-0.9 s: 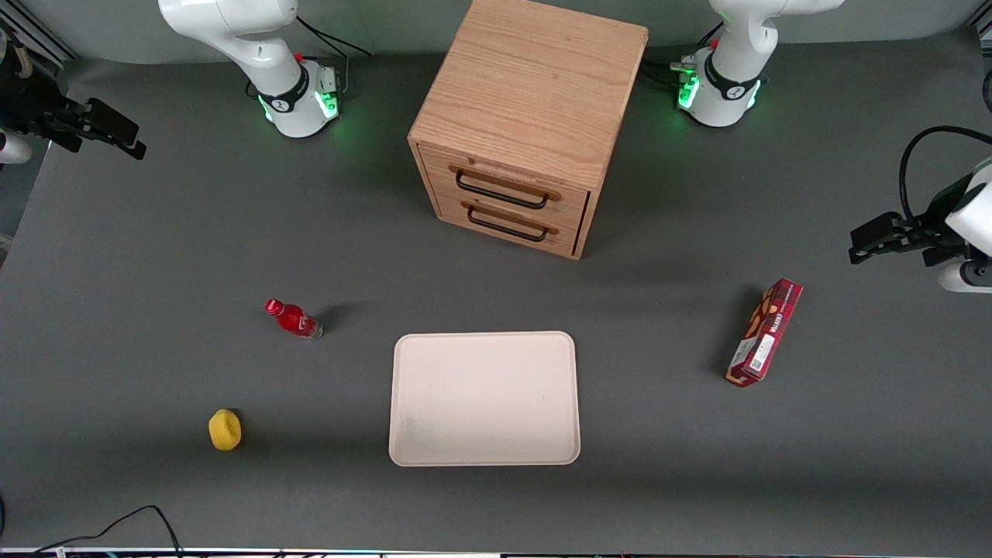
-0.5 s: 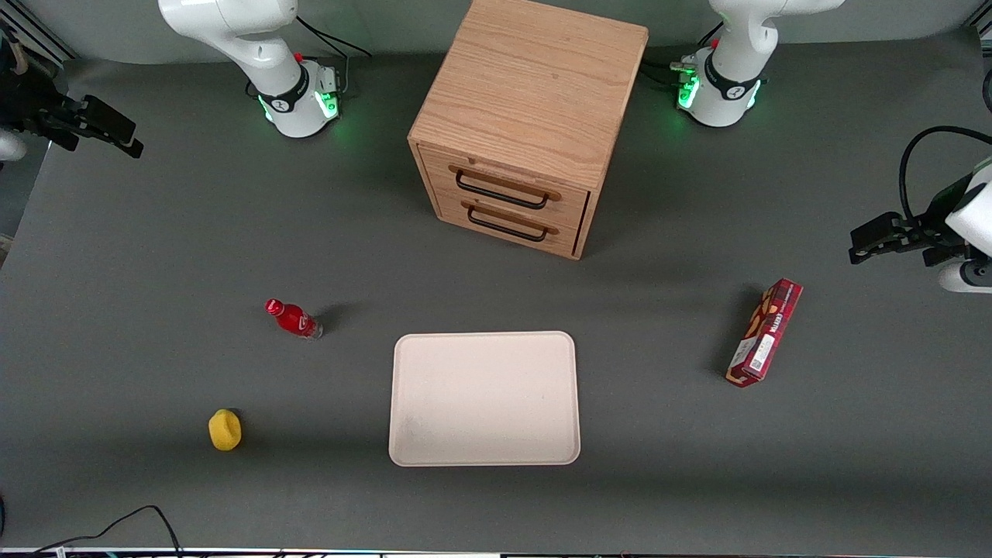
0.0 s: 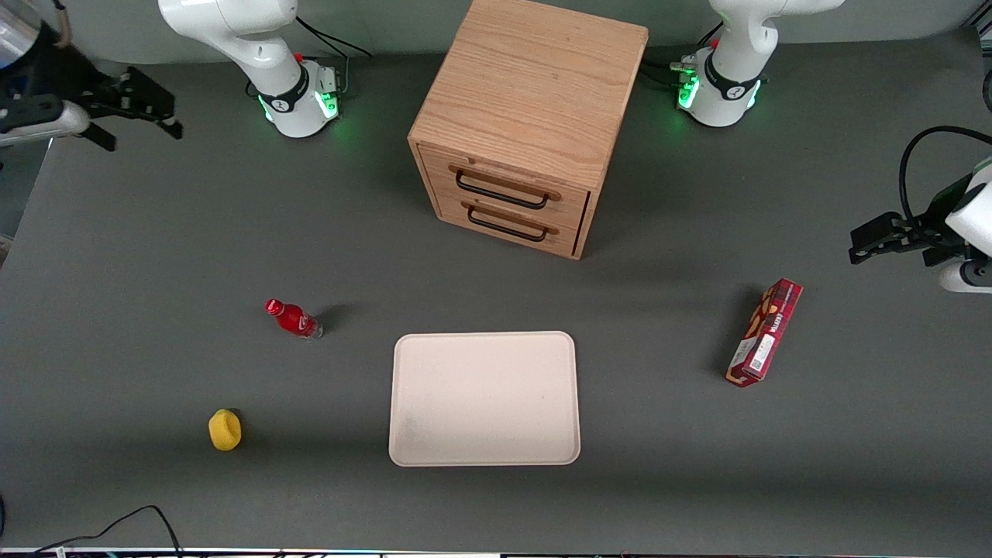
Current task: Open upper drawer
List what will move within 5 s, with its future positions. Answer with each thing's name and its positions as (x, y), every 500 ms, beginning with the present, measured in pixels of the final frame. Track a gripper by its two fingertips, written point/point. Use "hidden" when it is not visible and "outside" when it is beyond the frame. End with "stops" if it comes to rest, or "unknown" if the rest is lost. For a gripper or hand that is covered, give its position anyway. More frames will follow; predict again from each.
wooden upper drawer with black handle: (522, 122) (522, 122) (522, 122) (522, 122) (522, 122) (522, 122) (522, 122) (522, 122) (514, 148) (504, 176) (496, 202)
gripper: (119, 146)/(180, 135) (264, 155)/(312, 118) (380, 198)/(412, 154) (451, 232)/(479, 191) (474, 234)/(500, 193) (483, 234)/(508, 194) (486, 231)/(510, 190) (487, 235)/(511, 195) (480, 258)/(505, 218) (460, 292)/(488, 255) (445, 316)/(474, 280)

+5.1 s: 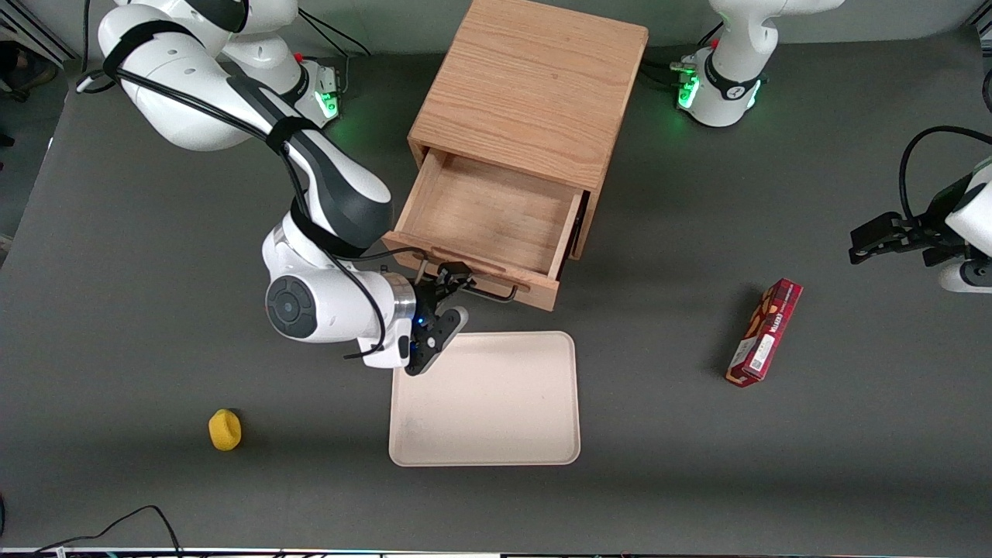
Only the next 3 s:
wooden upper drawer with black handle: (494, 206) (487, 226) (477, 246) stops
gripper: (443, 320)/(472, 283) (430, 343)/(459, 306) (409, 367)/(438, 329) (390, 375)/(420, 333) (323, 317)/(369, 271) (172, 155)/(240, 141) (110, 128)/(168, 133)

